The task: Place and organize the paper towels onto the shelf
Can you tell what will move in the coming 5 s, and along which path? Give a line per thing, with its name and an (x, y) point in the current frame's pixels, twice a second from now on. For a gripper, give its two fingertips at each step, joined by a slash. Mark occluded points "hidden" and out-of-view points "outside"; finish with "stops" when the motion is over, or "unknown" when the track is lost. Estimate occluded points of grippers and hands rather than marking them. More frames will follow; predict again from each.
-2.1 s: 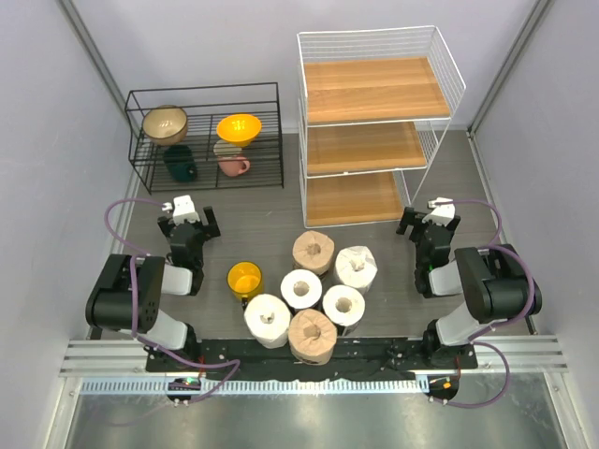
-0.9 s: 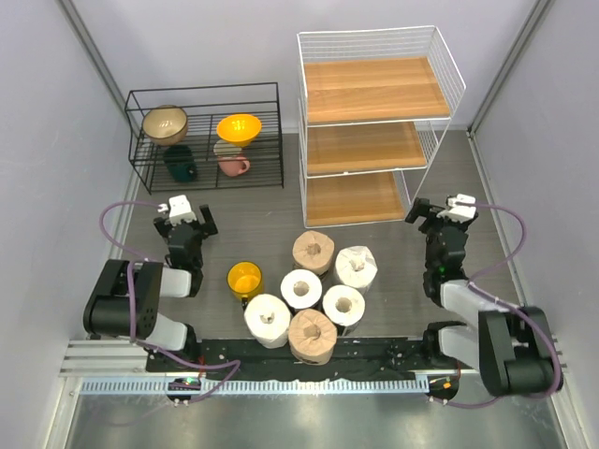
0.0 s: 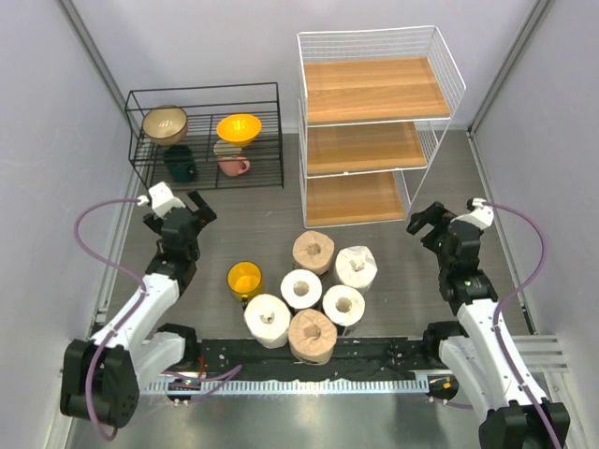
white wrapped paper towel roll: (356, 269) (356, 269) (356, 269) (356, 269) (356, 269) (356, 269) (357, 269) (365, 241) (382, 172) (395, 108) (416, 73)
robot's left gripper: (172, 216)/(201, 200) (194, 232)/(224, 217) (219, 240)/(253, 233) (227, 245)/(261, 240) (225, 244)/(259, 237) (226, 242)/(260, 236) (227, 248)/(261, 243) (216, 252)/(250, 247) (217, 248)/(252, 243) (211, 246)/(247, 242) (208, 247)/(244, 243)
robot's right gripper: (414, 216)/(441, 232) (404, 230)/(431, 245) (376, 240)/(404, 249) (359, 255)/(389, 260) (357, 261)/(385, 265) (358, 269)/(382, 273) (365, 267)/(374, 269) (373, 244)/(380, 245) (400, 169)/(408, 171) (410, 98)/(420, 100) (445, 65)/(456, 68)

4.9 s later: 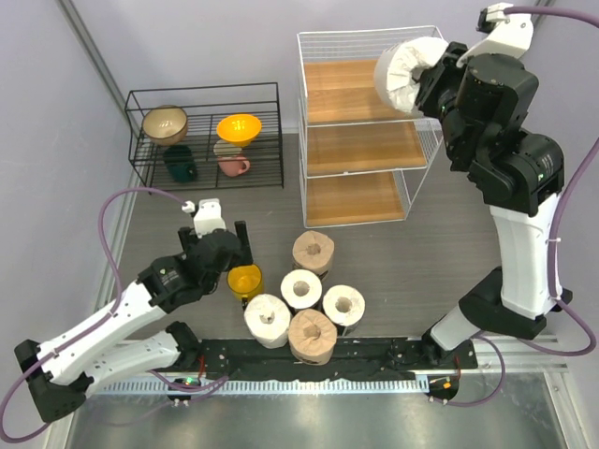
white wrapped paper towel roll: (412, 76) (429, 63) (417, 69) (408, 70) (391, 72) (365, 76) (367, 72) (362, 69) (358, 66) (355, 63) (355, 61)
robot's left gripper: (209, 247)/(245, 243) (204, 249)/(240, 245) (203, 250)/(239, 245) (199, 253)/(235, 247) (197, 256)/(233, 249) (195, 257)/(230, 249) (193, 259)/(228, 250) (192, 261)/(226, 253) stops
robot's right gripper: (428, 74)/(439, 77) (445, 63)/(454, 66) (429, 69)/(438, 72) (425, 70)/(434, 72) (405, 71)/(413, 73) (381, 75)/(390, 76) (380, 70)/(389, 72) (369, 67)/(391, 72) (363, 62)/(392, 68) (357, 51)/(386, 57) (348, 45)/(376, 52)

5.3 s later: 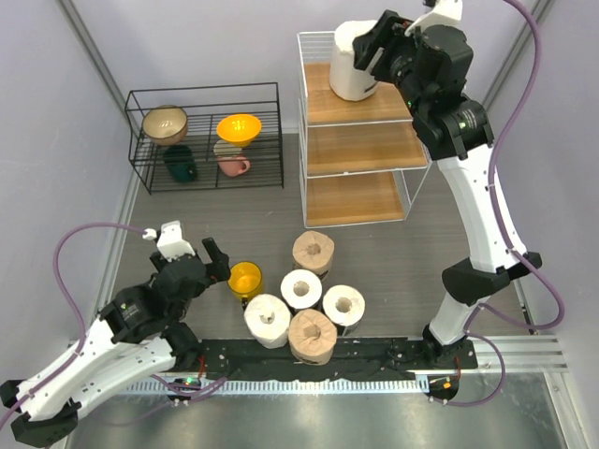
white wrapped paper towel roll: (268, 321) (268, 321) (268, 321) (268, 321) (268, 321) (268, 321) (268, 321) (268, 321) (267, 321) (266, 319) (294, 276)
robot's right gripper: (354, 41)/(382, 48) (380, 33)/(410, 38) (334, 167)/(351, 154) (266, 293)/(285, 275) (264, 310)/(283, 298) (267, 314)/(287, 306) (270, 315)/(293, 307) (273, 316)/(295, 309) (268, 318)/(290, 311) (273, 315)/(282, 312) (290, 275)/(300, 272)

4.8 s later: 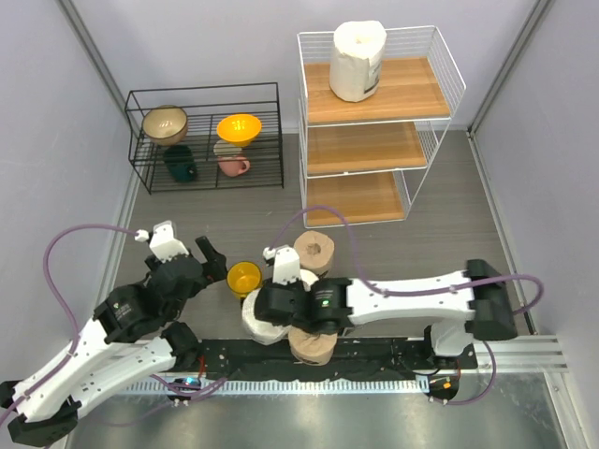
white wrapped paper towel roll: (266, 316) (328, 225) (348, 135) (397, 60) (422, 50) (410, 57) (409, 65) (409, 68) (408, 67) (406, 63) (405, 60)
robot's right gripper: (273, 308)/(283, 304) (348, 221)/(358, 220) (368, 128)/(384, 128) (414, 58)/(430, 61) (435, 48)/(449, 51) (421, 56)/(434, 58) (419, 64)/(432, 66) (422, 68)/(435, 70) (418, 66)/(438, 69) (416, 58)/(450, 64) (415, 43)/(449, 49)

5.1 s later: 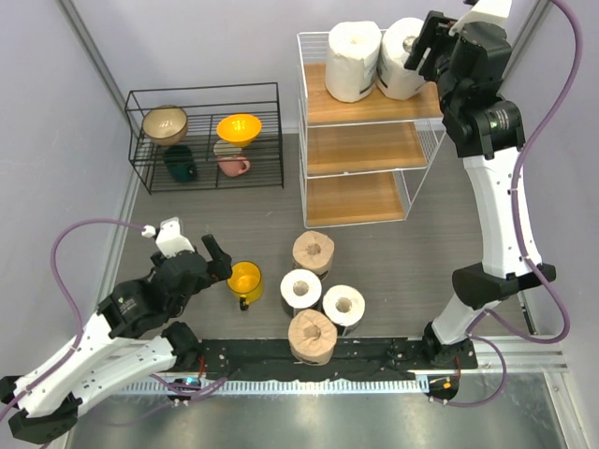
brown wrapped paper towel roll: (314, 254) (314, 254) (314, 254) (314, 254) (314, 254) (314, 254) (314, 254) (314, 254) (314, 254) (326, 248) (346, 194)
robot's right gripper: (415, 42)/(449, 49) (417, 34)/(451, 41) (451, 94)/(485, 101) (380, 231)/(400, 235) (362, 262)/(382, 265) (326, 248)/(349, 249) (319, 241)/(343, 243) (316, 250)/(338, 251) (315, 252)/(333, 253) (330, 246)/(343, 247) (353, 191)/(369, 194)

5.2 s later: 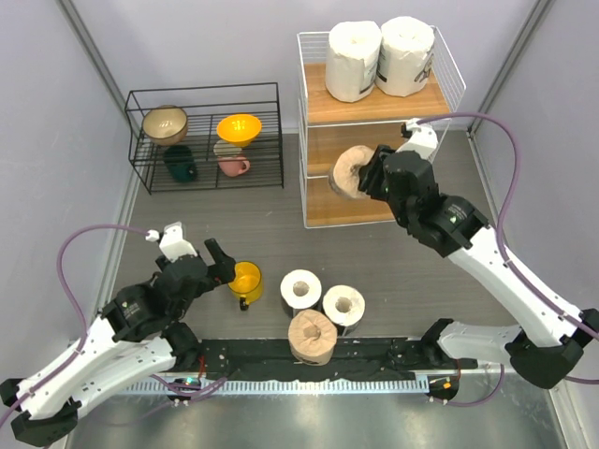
brown wrapped paper towel roll: (354, 172) (355, 158) (351, 156) (349, 155) (349, 153) (358, 153) (355, 151) (352, 149) (350, 145) (347, 142) (346, 141)
robot's right gripper: (363, 170)/(379, 174) (364, 154)/(380, 159) (361, 146)/(377, 151) (361, 138)/(376, 144) (362, 136)/(375, 142) (370, 138)/(382, 144) (371, 139)/(384, 144) (365, 136)/(377, 141) (369, 129)/(380, 135) (363, 128)/(375, 134) (358, 127)/(377, 137)

